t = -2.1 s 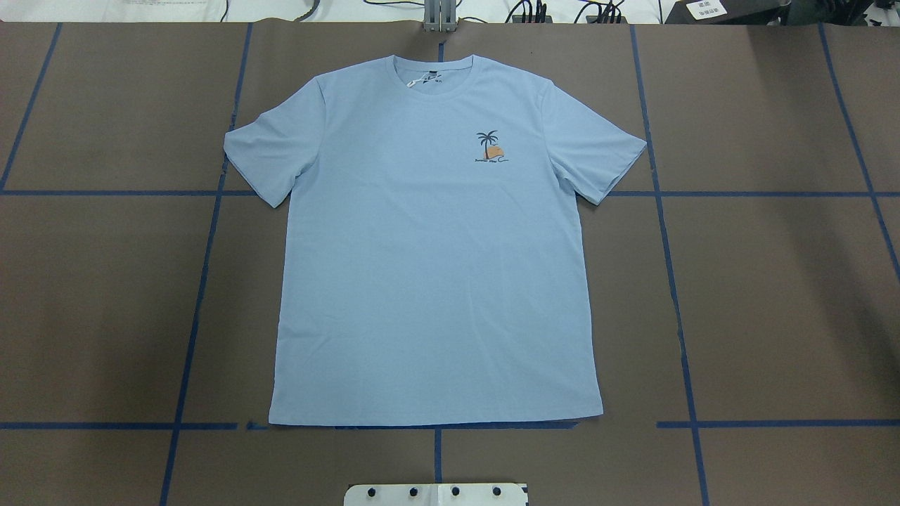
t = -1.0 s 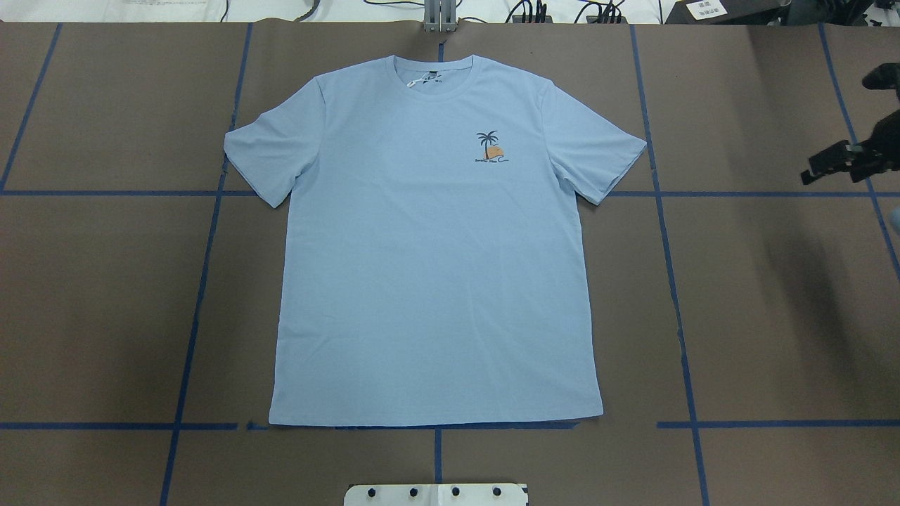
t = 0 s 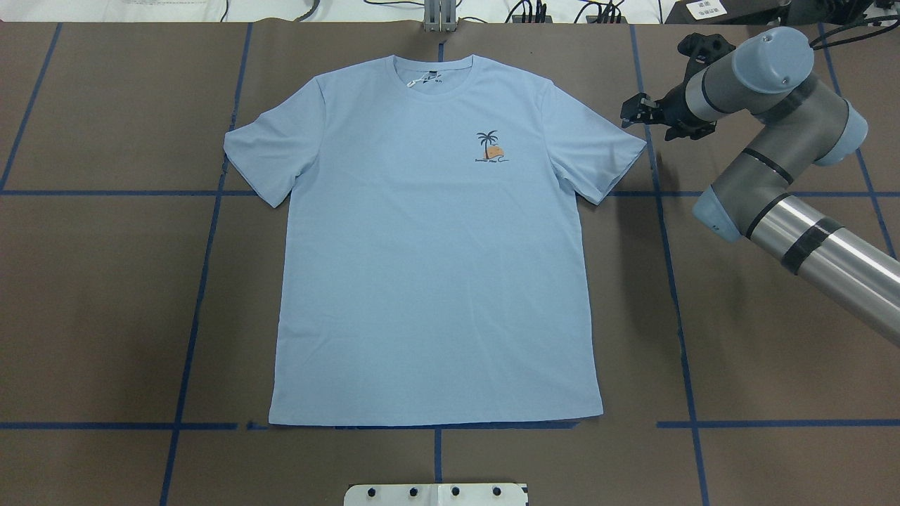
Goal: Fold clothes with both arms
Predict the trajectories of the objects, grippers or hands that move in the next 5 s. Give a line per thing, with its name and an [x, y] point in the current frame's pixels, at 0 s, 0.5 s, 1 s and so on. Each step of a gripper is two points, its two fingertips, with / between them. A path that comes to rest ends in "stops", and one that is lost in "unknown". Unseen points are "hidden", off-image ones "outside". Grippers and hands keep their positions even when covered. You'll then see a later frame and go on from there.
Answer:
robot's left gripper: outside outside outside outside outside outside [49, 138]/[88, 140] [147, 129]/[189, 125] [194, 125]/[231, 121] [214, 129]/[247, 126] [226, 140]/[253, 139]
robot's right gripper: [625, 124]/[665, 136] [621, 131]/[656, 143] [633, 138]/[638, 140] [591, 125]/[591, 126] [515, 121]/[516, 121] [481, 117]/[488, 121] [450, 105]/[485, 126] [458, 98]/[502, 126] [468, 100]/[512, 130] [473, 101]/[517, 131] [482, 100]/[525, 129]

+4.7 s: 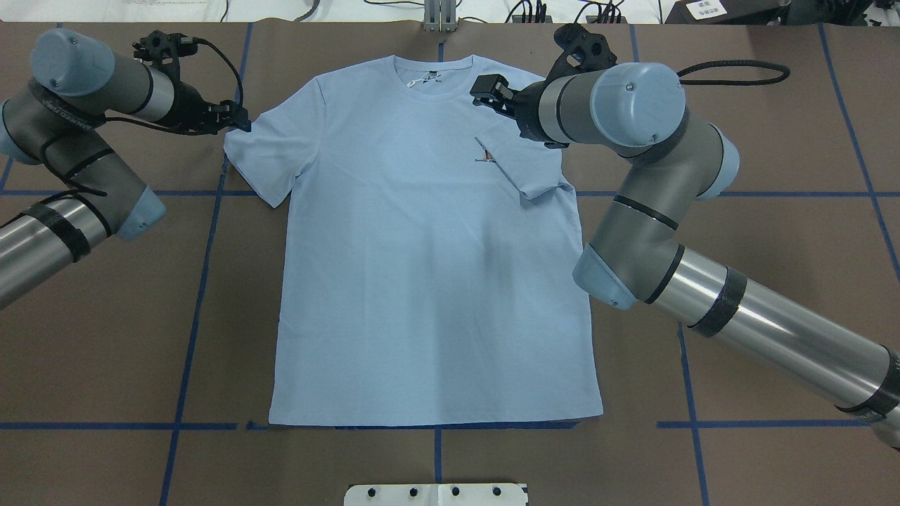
robot's left gripper: [219, 131]/[251, 129] [227, 143]/[252, 142] [247, 138]/[250, 138] [316, 128]/[316, 128] [353, 136]/[355, 136] [364, 141]/[387, 134] [351, 162]/[381, 149] [348, 162]/[378, 150] stops
robot's right gripper: [477, 100]/[520, 130] [483, 100]/[525, 129] [482, 99]/[525, 129] [485, 98]/[528, 127] [488, 101]/[531, 130] [500, 125]/[543, 153] [513, 257]/[559, 280] [551, 351]/[599, 377] [573, 397]/[618, 424] [578, 400]/[617, 423] [589, 403]/[603, 412]

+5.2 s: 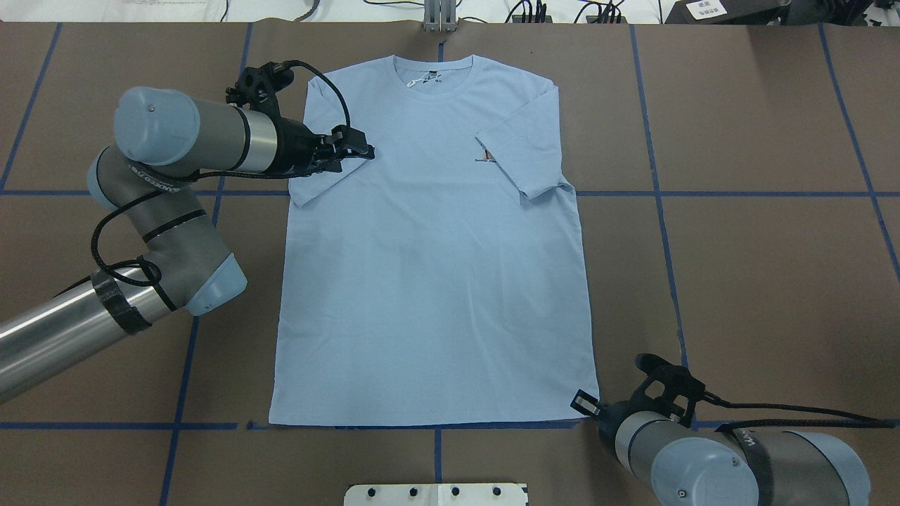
robot's left gripper: [344, 165]/[374, 153] [339, 209]/[370, 194] [283, 335]/[321, 321] [263, 395]/[302, 380] [263, 414]/[298, 402] [269, 419]/[293, 410] [271, 419]/[287, 413] [276, 418]/[276, 418] [284, 419]/[285, 419] [286, 425]/[287, 425] [278, 419]/[279, 419]
robot's right gripper: [592, 406]/[595, 408] [590, 404]/[591, 405] [588, 404]/[588, 404] [585, 401]/[586, 402] [585, 401]/[586, 402] [584, 401]/[585, 402] [583, 401]/[584, 401] [582, 401]/[583, 401] [582, 398]/[583, 399] [603, 400]/[604, 401] [608, 380]/[609, 380]

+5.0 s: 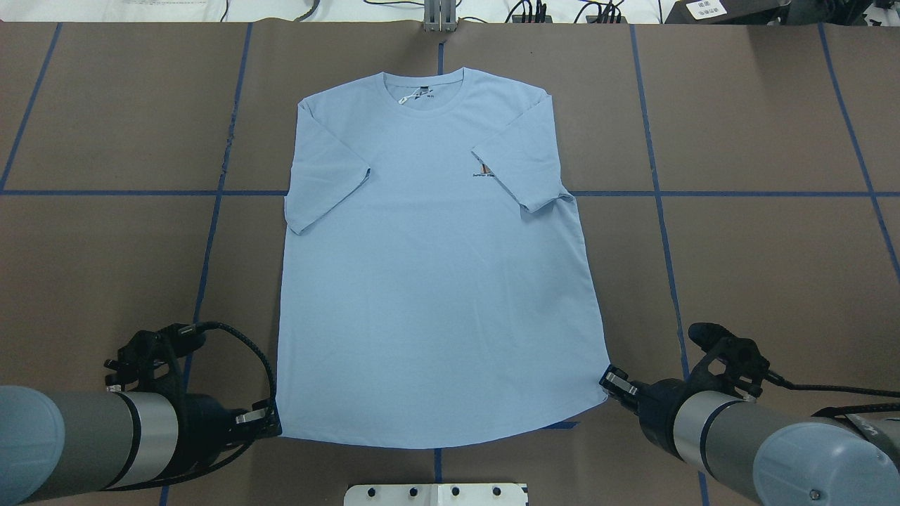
light blue t-shirt: [437, 260] [436, 230] [434, 189] [431, 173] [430, 164] stops
robot's left gripper: [278, 423]/[279, 423] [285, 321]/[286, 320] [284, 205]/[285, 204] [284, 119]/[285, 118] [284, 94]/[285, 93] [287, 96]/[287, 96] [285, 98]/[287, 97] [284, 98]/[292, 95] [289, 96]/[301, 91] [301, 100]/[317, 93] [303, 99]/[318, 92]
robot's right gripper: [608, 384]/[609, 385] [583, 292]/[584, 293] [585, 178]/[586, 179] [575, 121]/[576, 121] [558, 104]/[559, 104] [559, 101]/[560, 101] [560, 94]/[561, 94] [558, 86]/[559, 87] [541, 81]/[560, 90] [553, 153]/[587, 174] [564, 207]/[597, 230]

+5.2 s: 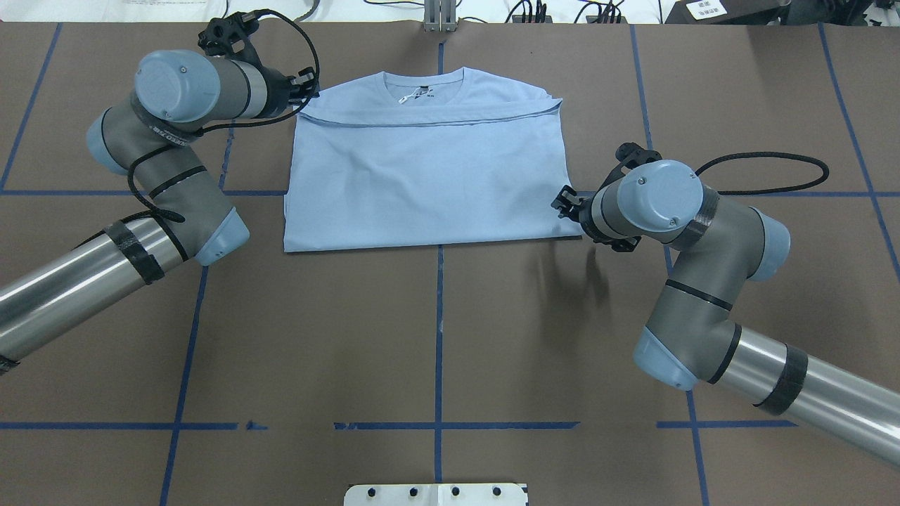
light blue t-shirt: [430, 163] [430, 163] [430, 163] [431, 164] [457, 203] [522, 305] [543, 354] stops
robot's left gripper: [302, 100]/[318, 92] [300, 101]/[316, 93] [300, 101]/[315, 94] [299, 101]/[315, 94] [310, 103]/[326, 95] [329, 139]/[351, 124] [345, 216]/[376, 191] [350, 322]/[382, 298] [355, 340]/[382, 320] [359, 335]/[381, 321] [363, 331]/[380, 319]
robot's right gripper: [563, 214]/[596, 236] [563, 217]/[594, 238] [565, 219]/[587, 234] [572, 219]/[573, 219] [595, 261]/[596, 262] [633, 474]/[635, 475] outside [560, 347]/[619, 385] [547, 292]/[601, 329] stops

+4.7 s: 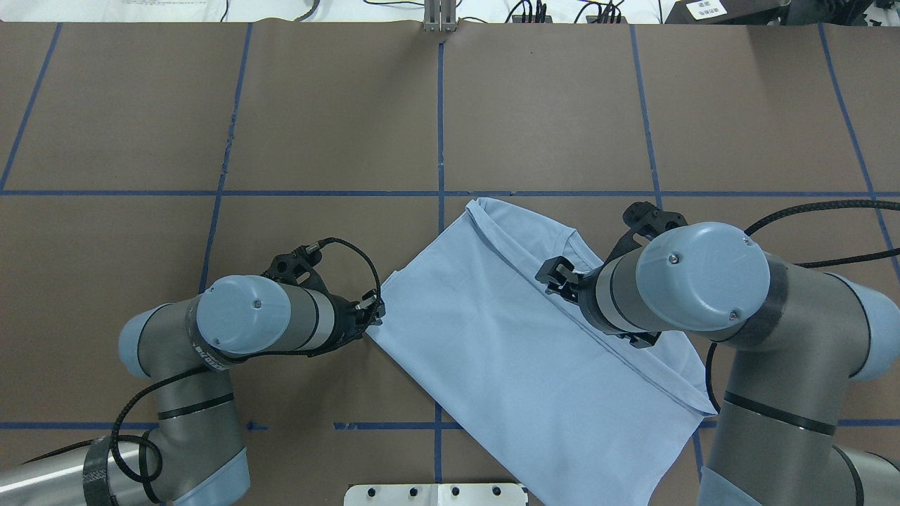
light blue t-shirt: [543, 354] [543, 354] [543, 354] [543, 354] [543, 354] [543, 354] [543, 354] [543, 354] [544, 354] [537, 350] [501, 326]
robot's left gripper: [362, 333]/[381, 319] [363, 331]/[380, 319] [368, 319]/[369, 318] [358, 292]/[359, 291] [359, 303]/[376, 294] [356, 313]/[377, 302] [351, 316]/[373, 304] [352, 321]/[372, 310] [358, 321]/[370, 315] [366, 309]/[367, 309] [333, 226]/[334, 226]
robot's right gripper: [552, 290]/[606, 326] [554, 291]/[607, 327] [553, 292]/[606, 327] [551, 292]/[604, 327] [552, 290]/[605, 326] [552, 290]/[604, 326] [551, 291]/[603, 326] [551, 291]/[603, 326] [553, 292]/[605, 327] [554, 293]/[606, 327] [533, 279]/[582, 313]

